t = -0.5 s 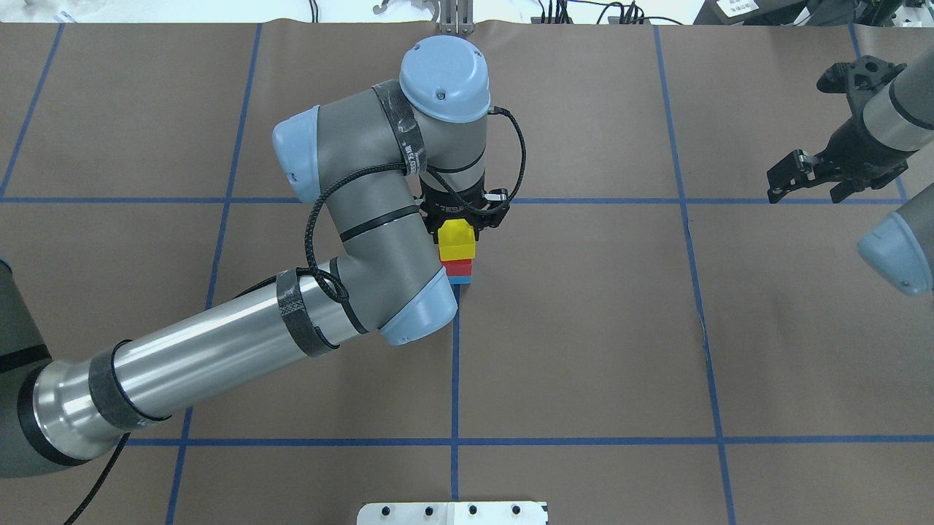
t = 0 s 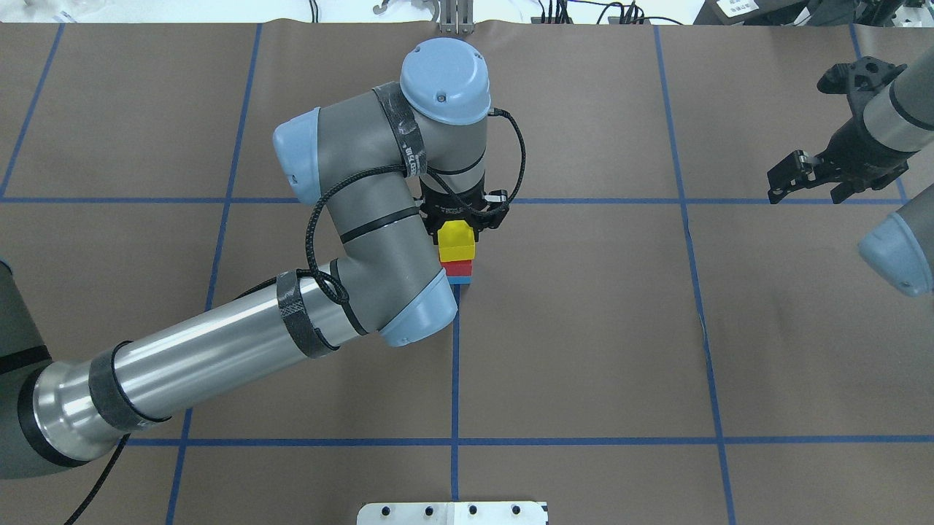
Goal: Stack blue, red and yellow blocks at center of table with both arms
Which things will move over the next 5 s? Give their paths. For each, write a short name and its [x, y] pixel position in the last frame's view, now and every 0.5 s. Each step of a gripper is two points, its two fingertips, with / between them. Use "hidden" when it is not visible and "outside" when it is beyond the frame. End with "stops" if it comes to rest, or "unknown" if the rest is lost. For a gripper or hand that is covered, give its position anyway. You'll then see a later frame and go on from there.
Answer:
robot's left gripper: [440, 239]/[474, 237] [439, 239]/[473, 237] [439, 239]/[473, 238] [439, 239]/[473, 237] [440, 240]/[474, 238] [440, 239]/[474, 238] [439, 240]/[474, 238] [429, 237]/[485, 235] [414, 228]/[477, 225] [223, 225]/[286, 236] outside/[49, 185]
robot's right gripper: [772, 199]/[831, 198] [772, 199]/[831, 198] [772, 199]/[831, 199] [772, 200]/[831, 199] [772, 200]/[831, 199] [772, 200]/[831, 199] [772, 200]/[831, 199] [772, 200]/[831, 199] [775, 201]/[833, 200] [826, 201]/[886, 202] [916, 227]/outside

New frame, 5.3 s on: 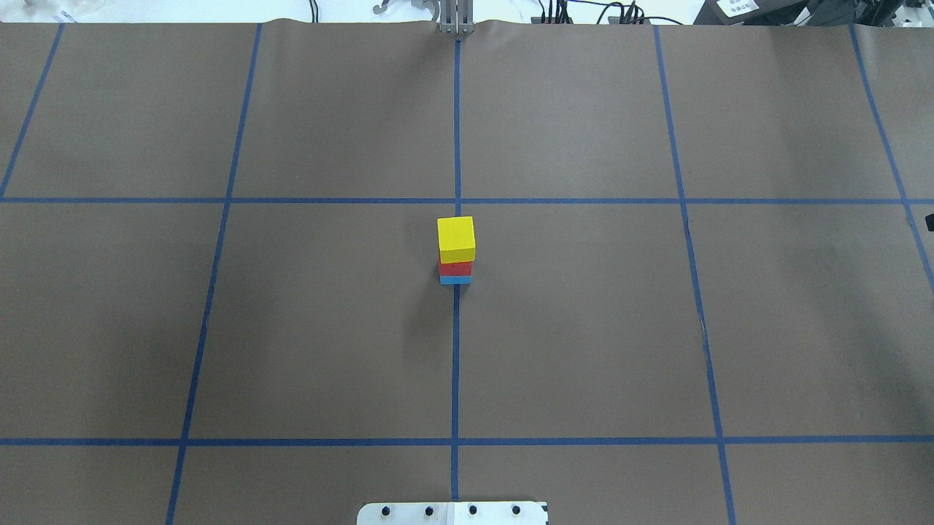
robot's right gripper: [931, 229]/outside [933, 213]/outside outside outside outside outside outside outside outside outside outside

